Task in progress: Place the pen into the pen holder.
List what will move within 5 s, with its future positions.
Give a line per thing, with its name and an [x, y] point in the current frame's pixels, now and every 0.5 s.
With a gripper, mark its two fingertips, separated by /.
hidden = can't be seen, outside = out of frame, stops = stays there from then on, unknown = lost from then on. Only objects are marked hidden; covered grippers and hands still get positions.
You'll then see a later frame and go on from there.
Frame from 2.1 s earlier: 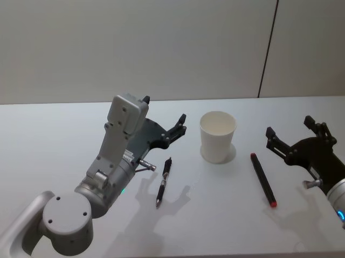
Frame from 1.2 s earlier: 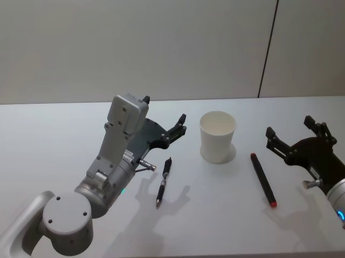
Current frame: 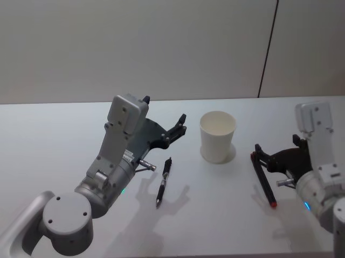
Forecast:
black marker with red ends: [263, 180] [263, 180] [263, 180] [263, 180] [263, 180] [263, 180] [263, 180] [263, 180] [262, 172] [261, 164] [261, 142]
robot's right gripper: [257, 148]/[293, 138] [255, 152]/[288, 142] [251, 156]/[283, 147] [247, 162]/[277, 153] [243, 163]/[272, 155] [242, 161]/[270, 153] [243, 161]/[268, 154] [248, 162]/[260, 159] [250, 162]/[255, 161] [248, 148]/[253, 147] [247, 121]/[253, 119]

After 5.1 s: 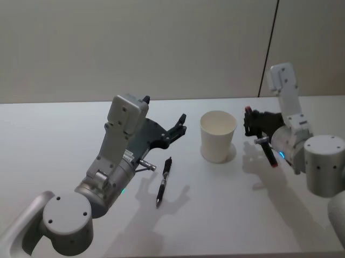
black marker with red ends: [261, 137] [259, 110] [249, 103] [238, 96] [228, 89] [226, 93] [224, 97] [220, 108] [217, 122] [215, 131] [215, 131]
robot's right gripper: [247, 117]/[253, 115] [245, 86]/[250, 84] [235, 69]/[241, 66] [225, 64]/[231, 62] [218, 65]/[224, 64] [214, 70]/[220, 68] [214, 74]/[219, 72] [213, 78]/[219, 76] [204, 82]/[224, 75] [201, 84]/[232, 73] [216, 86]/[246, 75]

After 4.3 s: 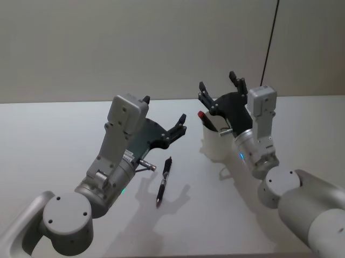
robot's left gripper: [146, 100]/[181, 117] [146, 100]/[181, 117] [146, 100]/[181, 117] [146, 100]/[181, 117] [146, 100]/[181, 117] [146, 100]/[181, 117] [146, 105]/[180, 122] [140, 121]/[174, 134] [134, 145]/[166, 155] [133, 162]/[165, 171] [138, 172]/[168, 181]
robot's right gripper: [201, 84]/[229, 74] [206, 85]/[236, 74] [232, 88]/[263, 78] [258, 101]/[290, 89] [278, 117]/[311, 104] [287, 123]/[320, 110] [289, 125]/[323, 112] stops

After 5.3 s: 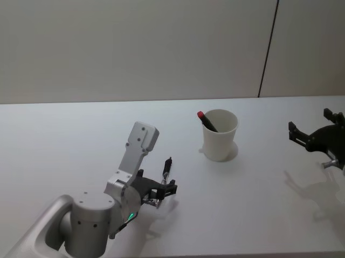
black and silver ballpoint pen: [164, 182] [164, 182] [164, 182] [164, 182] [166, 183] [169, 184] [161, 174] [157, 155] [161, 137] [185, 125] [212, 126]
robot's left gripper: [141, 174]/[171, 184] [143, 174]/[172, 186] [145, 177]/[174, 188] [151, 179]/[173, 188] [160, 188]/[168, 191] [161, 193]/[166, 194] [154, 183]/[159, 184] [146, 164]/[151, 165] [150, 147]/[155, 149] [173, 135]/[178, 138] [202, 133]/[206, 137]

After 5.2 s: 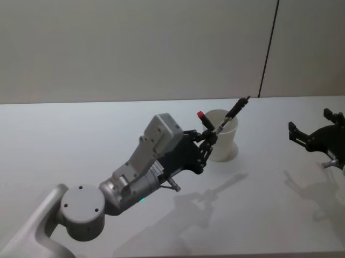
black and silver ballpoint pen: [222, 126] [226, 128] [230, 131] stops
robot's left gripper: [209, 133]/[213, 137] [216, 135]/[220, 139] [215, 137]/[219, 142] stops
robot's right gripper: [290, 126]/[324, 113] [290, 126]/[324, 113] [290, 126]/[324, 113] [288, 126]/[321, 113] [285, 131]/[315, 117] [277, 144]/[303, 132] [268, 147]/[289, 139] [255, 136]/[273, 134] [245, 125]/[264, 128] [241, 122]/[260, 129] [237, 119]/[254, 128]

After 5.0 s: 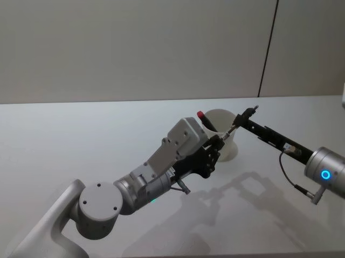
black and silver ballpoint pen: [229, 132] [229, 132] [229, 132] [229, 132] [233, 128] [237, 124] [238, 120] [241, 104] [239, 88] [232, 83] [230, 81]
robot's left gripper: [215, 139]/[219, 143] [215, 139]/[219, 143] [215, 139]/[219, 143] [215, 139]/[219, 143] [216, 138]/[219, 143] [213, 136]/[222, 146] [208, 129]/[229, 152] [206, 126]/[230, 155] stops
robot's right gripper: [237, 119]/[254, 128] [233, 116]/[250, 127] [231, 115]/[246, 124] [238, 113]/[244, 116] [246, 109]/[248, 111] [250, 106]/[253, 107] [251, 101]/[253, 102] [250, 86]/[253, 86] [243, 69]/[247, 68] [233, 66]/[237, 64] [229, 66]/[233, 63]

